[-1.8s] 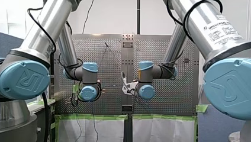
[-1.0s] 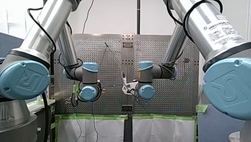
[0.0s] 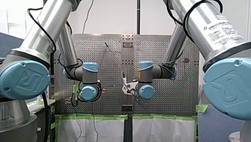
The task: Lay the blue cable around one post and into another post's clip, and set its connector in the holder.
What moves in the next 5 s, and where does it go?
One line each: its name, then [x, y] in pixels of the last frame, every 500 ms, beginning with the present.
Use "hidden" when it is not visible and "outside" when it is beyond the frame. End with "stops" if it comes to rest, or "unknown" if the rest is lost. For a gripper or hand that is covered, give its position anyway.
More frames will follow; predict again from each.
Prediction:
blue cable: [93, 108] [93, 108] [93, 108] [93, 108] [93, 110] [92, 113] [91, 116] [92, 115] [95, 111] [99, 103] [104, 96]
robot's left gripper: [99, 86] [99, 86] [99, 86] [99, 86] [99, 86] [99, 86] [98, 94] [96, 99] [100, 93] [103, 79] [103, 65]
robot's right gripper: [136, 84] [136, 84] [136, 84] [136, 84] [136, 84] [136, 84] [139, 96] [139, 98] [138, 89] [136, 71] [137, 54]

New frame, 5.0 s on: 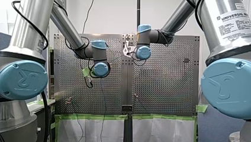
blue cable: [104, 96] [100, 87] [96, 82] [90, 81] [87, 78] [93, 79] [93, 79] [95, 80] [98, 80] [99, 79] [100, 78]
robot's left gripper: [103, 65] [99, 48] [94, 33] [89, 23] [87, 29] [94, 34] [94, 48] [96, 54] [96, 53] [99, 52] [99, 53]
robot's right gripper: [137, 54] [136, 33] [134, 31] [133, 34] [134, 35] [139, 30] [142, 32] [147, 44] [155, 54] [162, 59] [162, 64]

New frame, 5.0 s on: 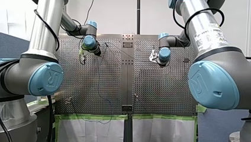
blue cable: [100, 78] [100, 78] [102, 78] [108, 80] [112, 81] [113, 82] [113, 82] [113, 81] [113, 80] stops
robot's right gripper: [162, 64] [164, 70] [166, 83] [169, 100] [173, 112] [173, 120] [171, 121] [168, 112] [166, 100] [164, 89] [163, 88]

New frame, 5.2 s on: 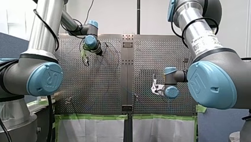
robot's left gripper: [100, 53] [100, 52] [100, 52] [97, 49] [97, 48] [97, 49] [97, 47] [97, 40] [93, 35] [94, 31] [96, 25]

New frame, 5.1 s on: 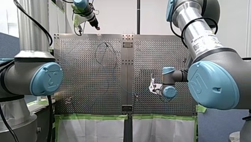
robot's left gripper: [96, 25] [97, 25] [97, 25] [97, 25] [98, 25] [99, 27] [103, 21] [110, 33] [116, 49] [119, 67] [118, 84]
robot's right gripper: [161, 88] [161, 88] [160, 88] [160, 88] [160, 88] [159, 88] [159, 88] [157, 88] [158, 89] [158, 89] [152, 90]

